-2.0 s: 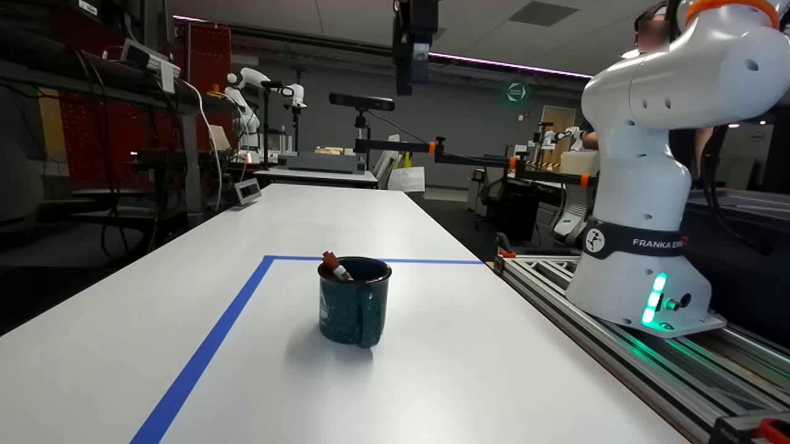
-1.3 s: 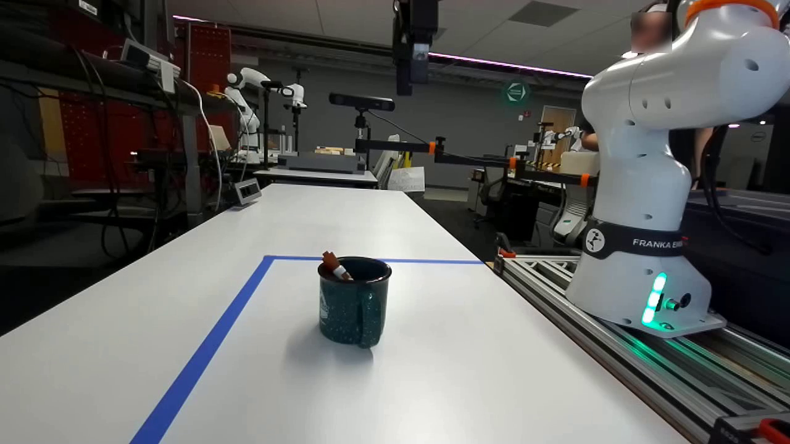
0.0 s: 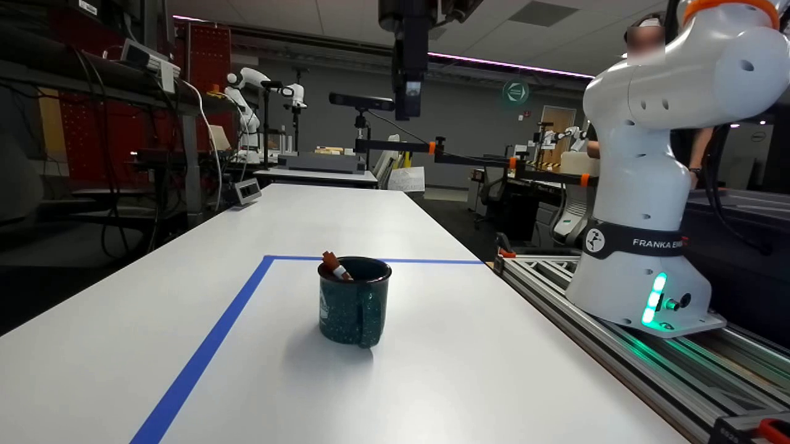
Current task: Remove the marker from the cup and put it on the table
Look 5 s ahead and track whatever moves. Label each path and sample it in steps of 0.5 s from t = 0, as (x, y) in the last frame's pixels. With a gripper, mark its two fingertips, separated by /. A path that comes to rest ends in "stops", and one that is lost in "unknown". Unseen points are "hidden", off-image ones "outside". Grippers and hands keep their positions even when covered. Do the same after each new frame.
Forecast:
gripper: (402, 121)/(411, 119) (388, 163)/(389, 174) (381, 182)/(381, 196) (374, 184)/(374, 199) (355, 192)/(351, 211) (333, 207)/(326, 227) (320, 226)/(312, 250) (324, 238)/(309, 262) (335, 240)/(316, 264) (337, 250)/(323, 267) (332, 258)/(328, 263)

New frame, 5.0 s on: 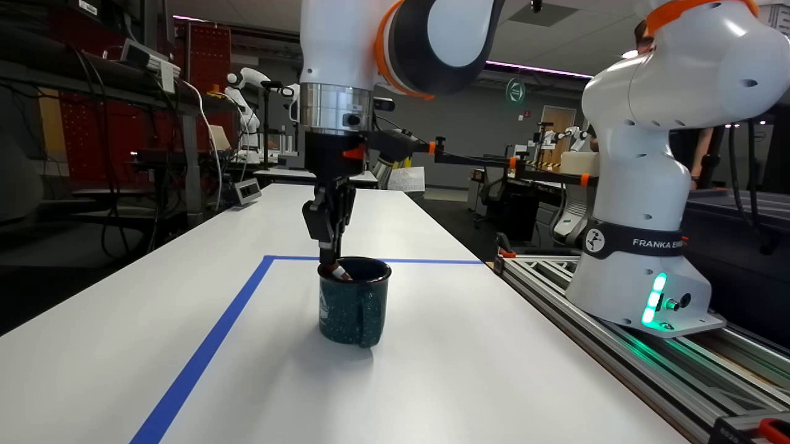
brown and white marker: (349, 282) (346, 280) (322, 249) (340, 213) (381, 224) (382, 235) (377, 246) (377, 255) (382, 265) (383, 269) (384, 271)
gripper: (332, 258)/(328, 263) (329, 257)/(325, 262) (302, 217)/(297, 220) (320, 180)/(315, 182) (367, 197)/(363, 200) (381, 214)/(378, 217) (368, 221)/(365, 224) (359, 234)/(356, 237) (362, 253)/(359, 256) (365, 251)/(354, 263) (365, 222)/(346, 243)

